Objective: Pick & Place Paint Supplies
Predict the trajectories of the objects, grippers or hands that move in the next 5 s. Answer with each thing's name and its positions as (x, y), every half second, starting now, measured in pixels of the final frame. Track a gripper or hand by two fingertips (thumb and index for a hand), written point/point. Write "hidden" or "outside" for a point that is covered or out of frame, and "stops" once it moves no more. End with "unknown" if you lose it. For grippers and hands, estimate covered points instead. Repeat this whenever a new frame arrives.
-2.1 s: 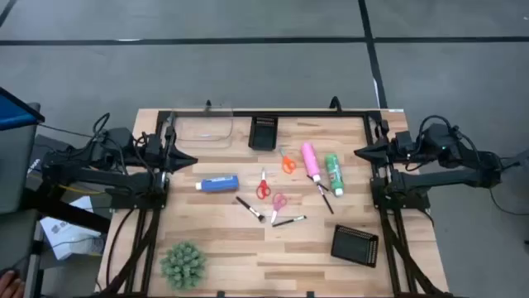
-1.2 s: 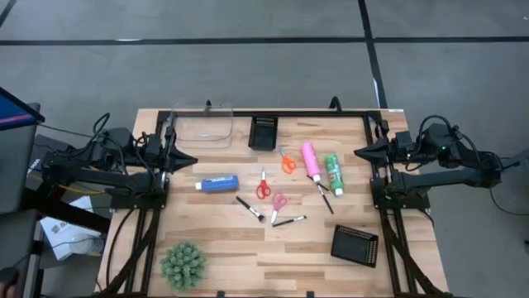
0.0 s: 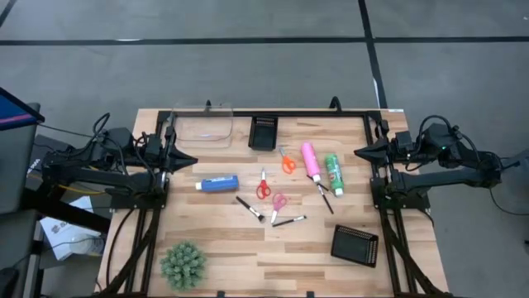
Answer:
robot's left gripper: (200, 161)/(200, 161) (200, 161)/(200, 161) (199, 158)/(199, 158) (192, 148)/(192, 148) (192, 147)/(192, 147) (205, 146)/(205, 148) (227, 147)/(228, 163) (238, 164)/(238, 178) (231, 177)/(229, 190) stops
robot's right gripper: (353, 154)/(353, 154) (353, 154)/(353, 154) (353, 154)/(353, 154) (353, 154)/(353, 154) (354, 152)/(354, 152) (346, 152)/(346, 150) (319, 157)/(323, 146) (286, 174)/(290, 163) (270, 192)/(274, 181) (271, 187)/(276, 177) (270, 175)/(275, 166)

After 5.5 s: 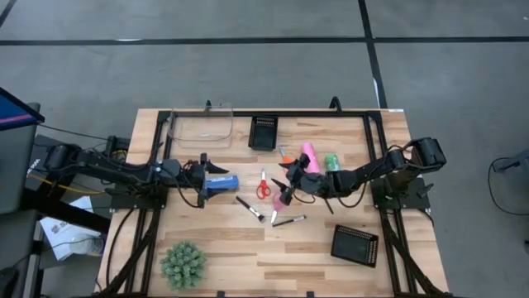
robot's left gripper: (229, 173)/(229, 189) (236, 176)/(236, 192) (238, 175)/(238, 191) (237, 173)/(238, 190) stops
robot's right gripper: (272, 178)/(279, 165) (282, 188)/(288, 174) (283, 176)/(291, 164) (285, 176)/(293, 164) (286, 173)/(294, 162) (284, 175)/(292, 164) (283, 176)/(290, 165) (288, 167)/(296, 156) (300, 159)/(309, 150) (305, 160)/(314, 151) (303, 169)/(311, 160)

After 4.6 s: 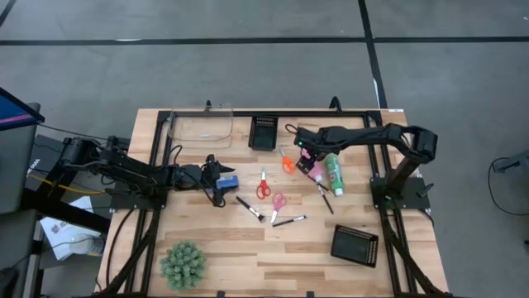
pink paint bottle: (312, 163) (312, 165) (303, 167) (277, 172) (256, 180) (254, 181) (254, 181) (242, 171) (218, 158) (210, 156) (207, 157)
robot's left gripper: (235, 171)/(238, 186) (235, 171)/(238, 186) (235, 171)/(238, 186) (239, 174)/(240, 190) (243, 171)/(241, 188) (251, 172)/(249, 189) (257, 171)/(256, 183) (249, 169)/(249, 179) (214, 148)/(216, 157) (207, 154)/(209, 163) (204, 151)/(205, 161)
robot's right gripper: (306, 163)/(314, 154) (303, 167)/(309, 160) (292, 168)/(296, 163) (260, 176)/(262, 169) (250, 185)/(251, 177) (247, 186)/(248, 178) (247, 189)/(248, 180) (247, 194)/(247, 182) (245, 201)/(245, 189) (238, 181)/(238, 168) (230, 177)/(229, 164)

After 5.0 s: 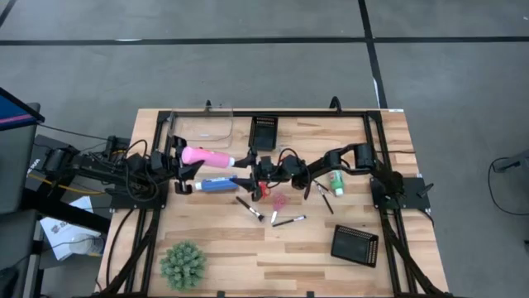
pink paint bottle: (207, 157) (212, 162) (212, 164) (214, 168) (221, 171) (229, 175) (228, 178) (225, 175) (220, 169) (213, 159) (215, 166)
robot's left gripper: (204, 151)/(205, 161) (208, 154)/(209, 164) (208, 155)/(209, 164) (213, 158)/(214, 168) (216, 161)/(217, 171) (224, 168)/(225, 178) (224, 170)/(223, 181) (223, 167)/(224, 176) (211, 159)/(212, 169) (205, 156)/(206, 166) (207, 160)/(208, 170)
robot's right gripper: (230, 177)/(229, 164) (228, 174)/(228, 161) (227, 175)/(227, 169) (226, 183)/(226, 177) (241, 184)/(242, 179) (250, 186)/(250, 181) (248, 187)/(249, 181) (247, 190)/(249, 172) (237, 195)/(241, 177) (234, 201)/(236, 181) (231, 178)/(231, 163)

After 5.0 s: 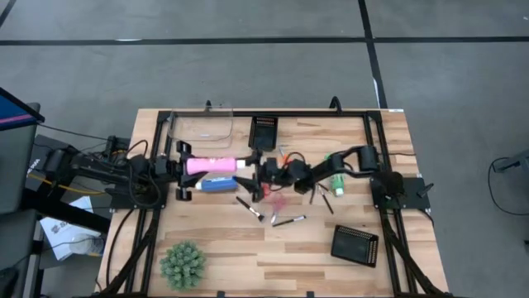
pink paint bottle: (215, 166) (221, 168) (221, 168) (226, 175) (232, 181) (238, 188) (239, 184) (241, 182) (244, 181) (249, 179) (255, 177)
robot's left gripper: (207, 160)/(208, 170) (214, 161)/(214, 172) (217, 163)/(217, 173) (221, 171)/(219, 188) (219, 186)/(217, 201) (219, 184)/(217, 199) (227, 176)/(228, 192) (243, 177)/(244, 194) (248, 178)/(249, 186) (249, 178)/(250, 185) (256, 176)/(258, 183)
robot's right gripper: (231, 178)/(231, 163) (223, 177)/(222, 161) (222, 173)/(221, 163) (222, 178)/(222, 170) (217, 190)/(216, 182) (237, 194)/(236, 187) (241, 187)/(240, 180) (241, 187)/(240, 179) (248, 188)/(247, 181) (257, 198)/(256, 181) (262, 202)/(263, 186)

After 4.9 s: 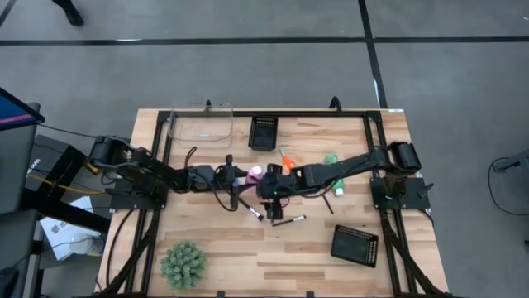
pink paint bottle: (254, 177) (252, 177) (250, 177) (250, 175) (252, 170) (259, 167) (260, 170) (258, 166) (256, 163) (256, 169) (256, 178)
human hand: outside outside outside outside (222, 44)/(220, 51) (406, 57)/(409, 66) (477, 160)/(483, 169) outside outside outside outside
robot's left gripper: (256, 176)/(257, 183) (253, 175)/(254, 182) (252, 177)/(253, 184) (252, 176)/(253, 183) (253, 165)/(255, 171) (261, 165)/(264, 172) (261, 167)/(264, 174) (256, 160)/(260, 165) (255, 160)/(259, 166) (254, 165)/(259, 171) (256, 174)/(261, 183)
robot's right gripper: (260, 202)/(261, 186) (248, 229)/(246, 210) (256, 234)/(251, 215) (290, 209)/(287, 190) (297, 201)/(295, 183) stops

